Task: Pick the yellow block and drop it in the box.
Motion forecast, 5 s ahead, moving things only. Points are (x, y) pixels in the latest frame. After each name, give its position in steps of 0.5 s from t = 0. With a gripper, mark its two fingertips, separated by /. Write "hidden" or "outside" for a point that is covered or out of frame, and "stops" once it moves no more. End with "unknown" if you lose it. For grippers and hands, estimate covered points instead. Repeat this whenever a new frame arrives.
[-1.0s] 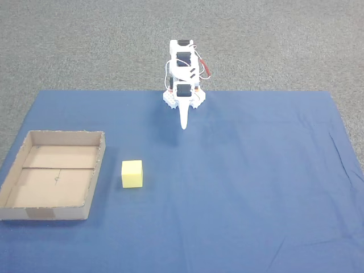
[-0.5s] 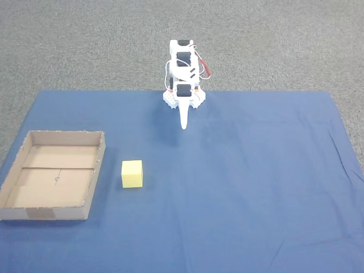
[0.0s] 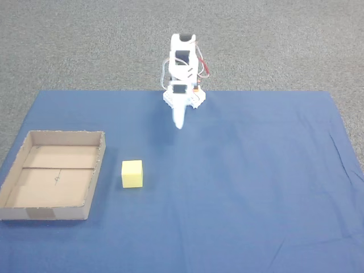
yellow block: (132, 173) (132, 173) (132, 172) (131, 170) (104, 139) (60, 124) (51, 171) stops
white robot gripper: (179, 129)/(180, 126) (144, 144)/(146, 138) (139, 162)/(141, 154) (134, 180)/(136, 170) (101, 150)/(108, 142) (56, 127)/(68, 122) (82, 157)/(91, 152) (186, 125)/(186, 122) (185, 129)/(185, 126) stops

